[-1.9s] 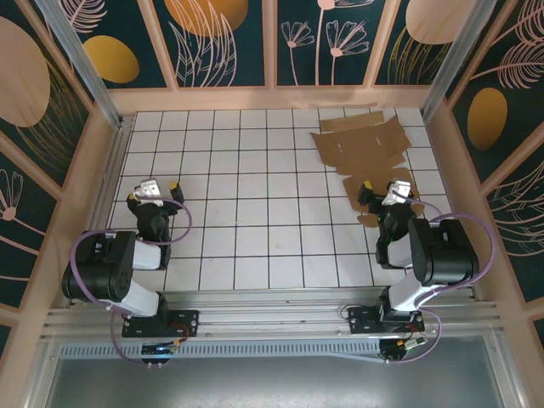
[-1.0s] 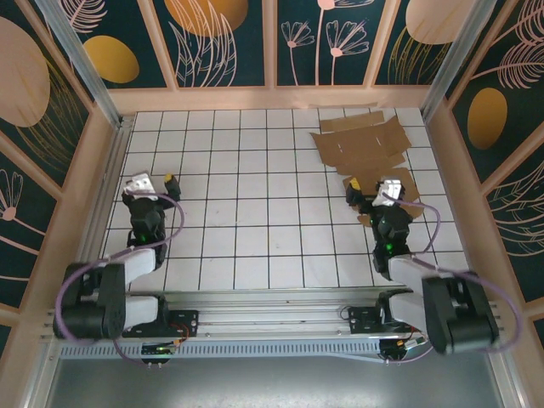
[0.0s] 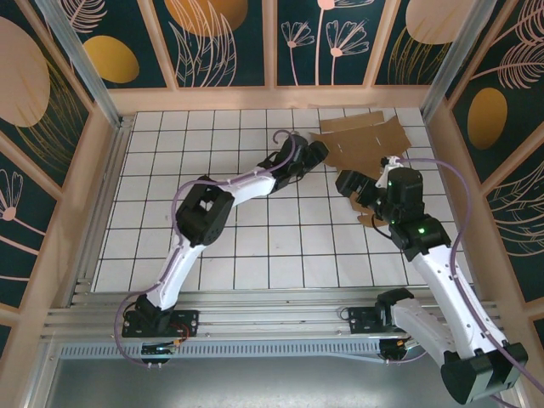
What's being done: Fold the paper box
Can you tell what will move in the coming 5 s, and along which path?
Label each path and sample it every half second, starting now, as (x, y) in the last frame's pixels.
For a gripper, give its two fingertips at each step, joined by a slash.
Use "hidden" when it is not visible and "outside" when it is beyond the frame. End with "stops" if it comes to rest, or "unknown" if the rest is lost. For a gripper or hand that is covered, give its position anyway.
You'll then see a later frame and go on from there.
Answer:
brown cardboard box blank: (372, 164) (366, 173) (334, 183) (289, 193) (289, 194) (292, 187) (289, 184) (286, 181) (288, 186) (290, 192) (287, 188)
robot's left gripper: (310, 161)/(323, 150) (321, 157)/(324, 155) (288, 167)/(288, 167) (246, 183)/(246, 183) (249, 168)/(249, 168) (234, 153)/(254, 160) (250, 110)/(269, 137) (265, 126)/(275, 145) (267, 139)/(267, 139) (271, 147)/(271, 147) (279, 141)/(279, 141)
robot's right gripper: (341, 176)/(365, 186) (341, 176)/(366, 186) (346, 174)/(371, 186) (332, 169)/(354, 177) (328, 174)/(337, 176) (333, 161)/(334, 161) (332, 155)/(332, 154) (328, 155)/(328, 155) (327, 157)/(327, 156) (319, 139)/(343, 132) (300, 141)/(318, 140)

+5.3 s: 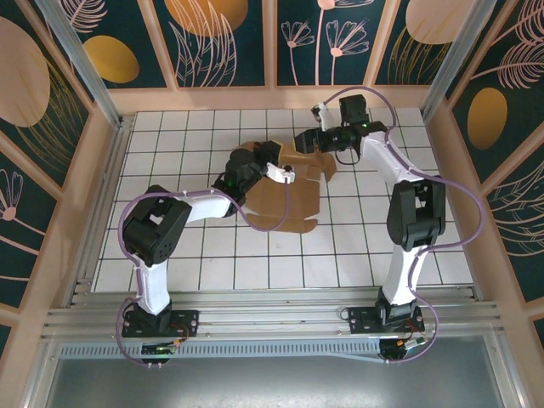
robot's left gripper: (281, 144)/(281, 145) (283, 142)/(282, 153) (254, 107)/(283, 130) (245, 128)/(266, 123) (255, 139)/(274, 133) (249, 138)/(267, 132) (255, 145)/(269, 141) (259, 146)/(273, 140) (249, 148)/(270, 147) (250, 147)/(272, 147) (259, 153)/(276, 151)
robot's right gripper: (294, 146)/(308, 144) (290, 149)/(303, 148) (295, 139)/(307, 139) (295, 139)/(307, 140) (296, 144)/(308, 146) (294, 139)/(306, 142) (286, 140)/(299, 140) (282, 149)/(294, 148) stops

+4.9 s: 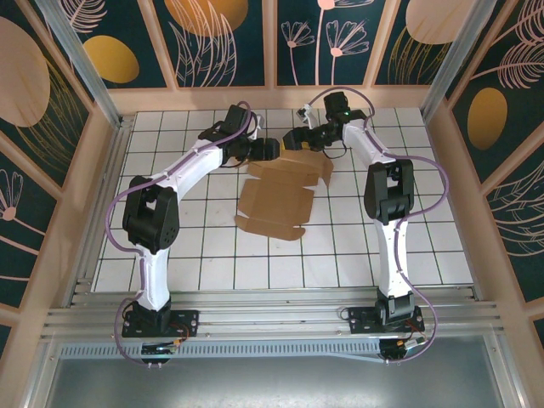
robot's left gripper: (256, 153)/(276, 152) (262, 151)/(273, 150) (261, 150)/(273, 149) (261, 152)/(273, 150) (262, 151)/(273, 150) (261, 150)/(273, 149) (259, 150)/(271, 149) (258, 149)/(271, 148) (256, 151)/(272, 150) (226, 138)/(253, 141) (207, 149)/(229, 155)
robot's right gripper: (281, 147)/(295, 148) (283, 143)/(297, 145) (310, 125)/(330, 133) (301, 144)/(317, 153) (294, 146)/(311, 157) (294, 149)/(304, 156) (293, 127)/(314, 130) (278, 139)/(292, 136) (284, 145)/(295, 143) (289, 142)/(300, 141) (289, 142)/(300, 141)

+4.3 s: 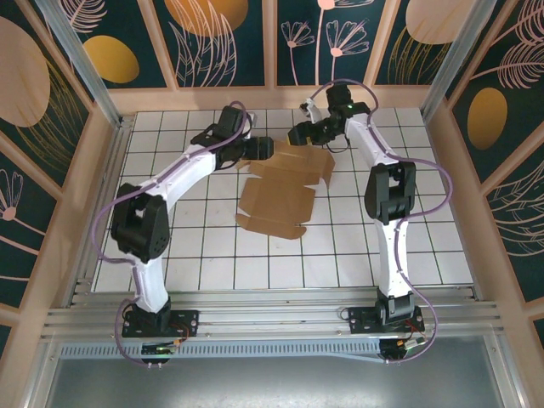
brown cardboard box blank: (281, 184) (281, 184) (281, 184) (282, 184) (282, 185) (275, 188) (266, 192) (259, 195) stops
robot's left gripper: (245, 147)/(268, 147) (202, 134)/(227, 138) (221, 155)/(239, 161) (236, 157)/(243, 159) (246, 159)/(248, 159) (251, 157)/(253, 157) (255, 165)/(259, 164) (247, 174)/(261, 173) (217, 153)/(241, 164) (225, 151)/(244, 170) (243, 148)/(254, 164)
robot's right gripper: (288, 142)/(299, 142) (289, 142)/(300, 141) (288, 142)/(299, 142) (287, 142)/(298, 142) (286, 143)/(296, 143) (285, 143)/(296, 143) (283, 147)/(294, 146) (276, 154)/(288, 152) stops

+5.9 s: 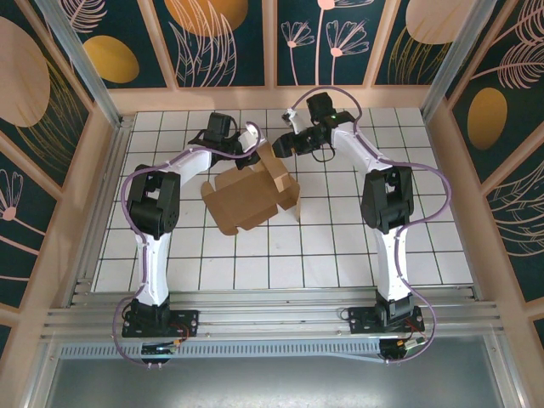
brown cardboard box blank: (252, 190) (252, 190) (255, 190) (264, 187) (263, 187) (263, 187) (265, 188) (273, 189) (286, 189) stops
robot's left gripper: (261, 151)/(263, 155) (264, 152)/(266, 156) (262, 151)/(262, 151) (252, 152)/(262, 156) (242, 153)/(263, 159) (226, 112)/(249, 109) (244, 138)/(261, 134) (251, 153)/(263, 149) stops
robot's right gripper: (273, 154)/(284, 151) (273, 154)/(284, 151) (274, 150)/(289, 149) (308, 121)/(327, 131) (301, 133)/(320, 146) (289, 142)/(306, 158) (291, 154)/(300, 163) (288, 150)/(298, 156) (288, 145)/(303, 150) (310, 171)/(325, 179) (310, 175)/(321, 182)

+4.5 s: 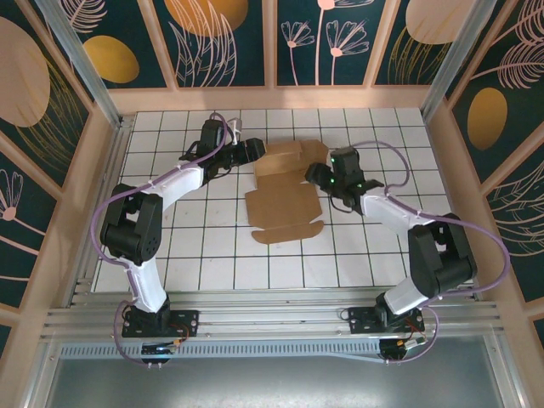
robot's left gripper: (249, 152)/(263, 147) (251, 155)/(264, 150) (251, 156)/(264, 150) (252, 156)/(264, 151) (252, 156)/(264, 151) (252, 155)/(264, 150) (252, 154)/(264, 150) (252, 154)/(263, 149) (245, 154)/(265, 148) (240, 143)/(261, 141) (274, 180)/(292, 182)
robot's right gripper: (310, 172)/(325, 180) (310, 175)/(321, 182) (306, 169)/(316, 174) (303, 167)/(311, 171) (291, 172)/(299, 175) (301, 167)/(312, 170) (352, 135)/(366, 136) (315, 150)/(326, 150) (314, 162)/(324, 163) (318, 159)/(329, 158) (317, 139)/(329, 137)

